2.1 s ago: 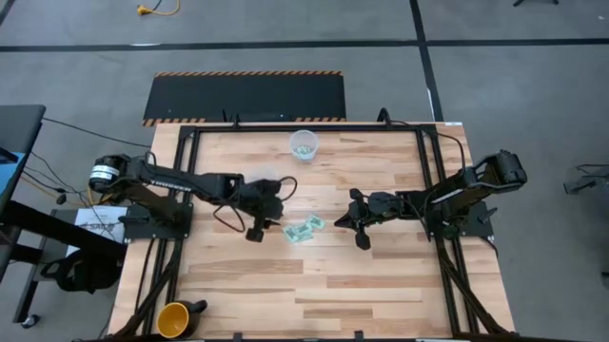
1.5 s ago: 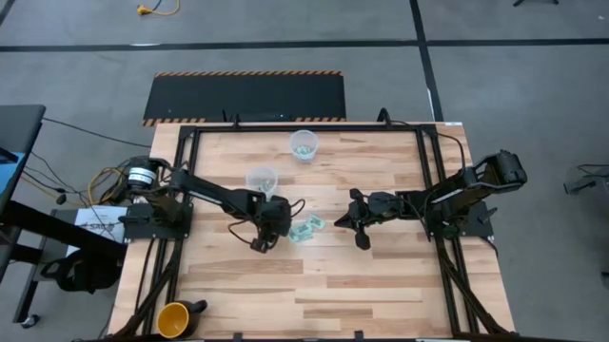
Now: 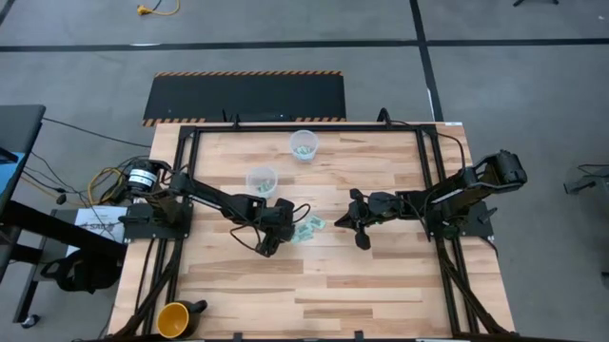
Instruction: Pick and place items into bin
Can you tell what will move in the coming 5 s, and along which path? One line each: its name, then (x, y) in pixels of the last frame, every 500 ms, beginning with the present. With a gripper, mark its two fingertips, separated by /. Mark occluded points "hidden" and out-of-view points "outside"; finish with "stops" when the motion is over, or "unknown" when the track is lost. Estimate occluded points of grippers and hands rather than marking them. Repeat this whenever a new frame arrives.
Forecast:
robot's left gripper: (291, 228)/(285, 241) (290, 228)/(285, 241) (291, 227)/(287, 240) (293, 227)/(289, 241) (292, 224)/(289, 238) (291, 224)/(289, 238) (292, 227)/(290, 240) (292, 229)/(291, 242) (291, 235)/(290, 241) (287, 234)/(287, 236) (279, 216)/(279, 217)

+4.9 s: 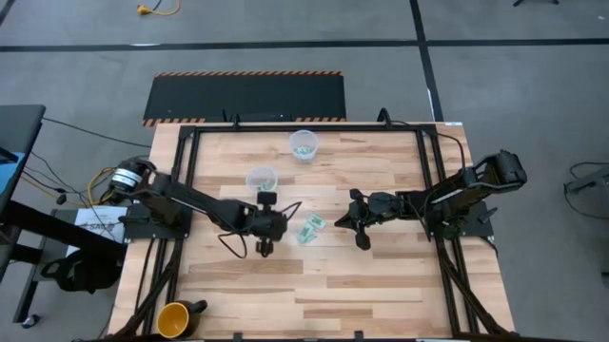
robot's left gripper: (280, 221)/(280, 222) (267, 189)/(267, 190) (254, 174)/(254, 175) (253, 171)/(255, 177) (272, 185)/(273, 193) (298, 214)/(298, 224) (303, 225)/(302, 240) (304, 222)/(305, 238) stops

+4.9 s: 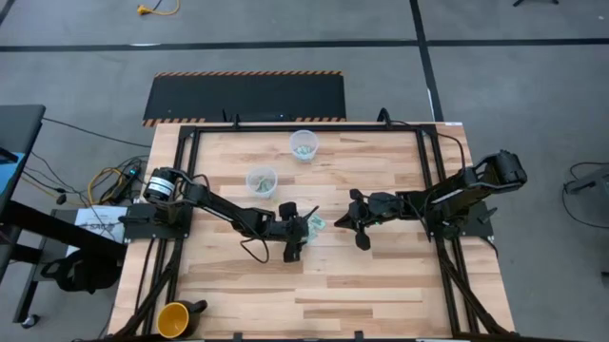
small green packet: (307, 232) (308, 231) (308, 230) (308, 228) (307, 225) (307, 222) (297, 213) (277, 194) (266, 183) hidden hidden
robot's left gripper: (305, 226)/(306, 242) (305, 229)/(306, 241) (305, 232)/(306, 239) (305, 234)/(306, 237) (305, 234)/(305, 234) (302, 225)/(302, 225) (296, 215)/(296, 215) (276, 193)/(276, 193) (259, 180)/(259, 180) stops

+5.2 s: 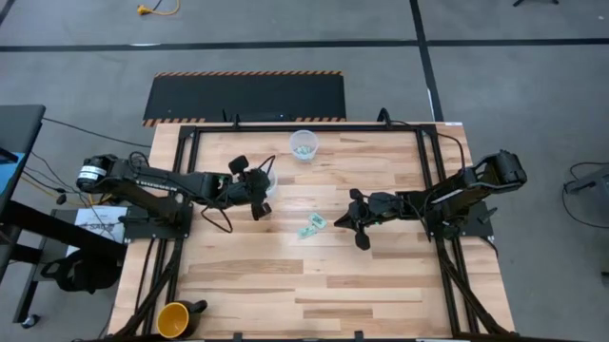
small green packet: (306, 231) (306, 231) (306, 231) (310, 231) (313, 232) (305, 232) (289, 205) (268, 183) stops
robot's left gripper: (265, 178)/(269, 184) (298, 220)/(299, 227) (304, 229)/(304, 236) (305, 232)/(306, 239) (303, 236)/(303, 237) (301, 235)/(301, 235) (286, 207)/(286, 207) (262, 188)/(262, 188) (254, 178)/(254, 178) (253, 174)/(255, 179) (272, 198)/(273, 204)

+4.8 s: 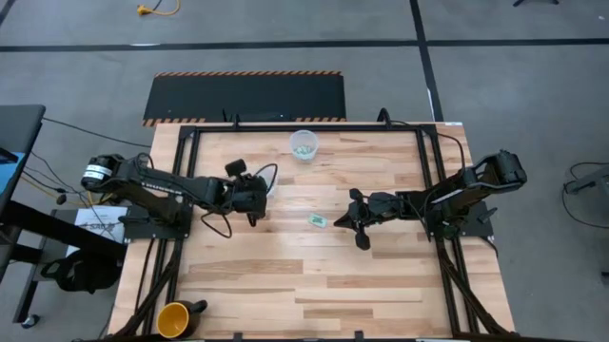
robot's left gripper: (258, 179)/(261, 185) (290, 209)/(290, 216) (300, 219)/(299, 225) (275, 218)/(276, 225) (249, 214)/(250, 220) (245, 216)/(246, 222) (247, 235)/(245, 241) (249, 230)/(247, 237) stops
robot's right gripper: (334, 225)/(334, 224) (334, 225)/(334, 224) (334, 225)/(334, 224) (328, 216)/(328, 215) (325, 218)/(326, 210) (327, 226)/(327, 213) (329, 228)/(328, 216) (329, 224)/(328, 213) (315, 228)/(316, 218) (314, 228)/(315, 218) (309, 220)/(309, 217)

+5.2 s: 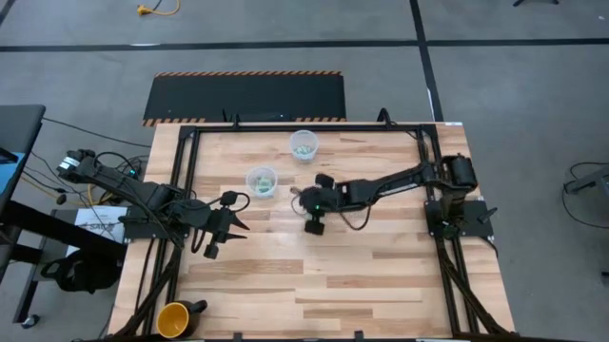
small green packet: (313, 218) (313, 218) hidden hidden hidden hidden (300, 147) hidden hidden hidden hidden
robot's left gripper: (249, 230)/(247, 237) (249, 230)/(247, 237) (249, 230)/(247, 237) (249, 230)/(247, 237) (249, 230)/(247, 237) (249, 230)/(247, 237) (249, 230)/(247, 237) (249, 230)/(247, 237) (249, 230)/(247, 237) (249, 230)/(247, 237) (237, 198)/(236, 206)
robot's right gripper: (305, 206)/(305, 206) (305, 205)/(306, 203) (309, 228)/(311, 214) (311, 222)/(313, 214) (312, 217)/(312, 216) (297, 187)/(297, 187) (303, 146)/(303, 146) (305, 142)/(306, 141) (301, 141)/(302, 138) (294, 151)/(296, 148) (283, 174)/(283, 171)

